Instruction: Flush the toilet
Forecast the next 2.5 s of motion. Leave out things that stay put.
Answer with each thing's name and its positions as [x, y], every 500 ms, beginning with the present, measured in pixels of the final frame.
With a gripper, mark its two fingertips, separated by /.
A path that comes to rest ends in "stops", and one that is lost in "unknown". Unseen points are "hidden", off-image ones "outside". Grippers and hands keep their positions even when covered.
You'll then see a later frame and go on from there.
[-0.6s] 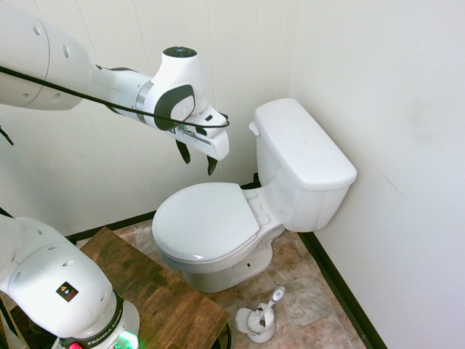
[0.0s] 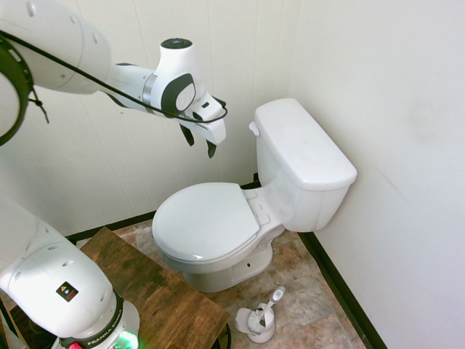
robot gripper with black fingers: [192, 145]/[210, 158] [209, 130]/[225, 142] [227, 114]/[240, 126] [243, 113]/[250, 120] [250, 115]/[253, 118] [251, 119]/[253, 121]

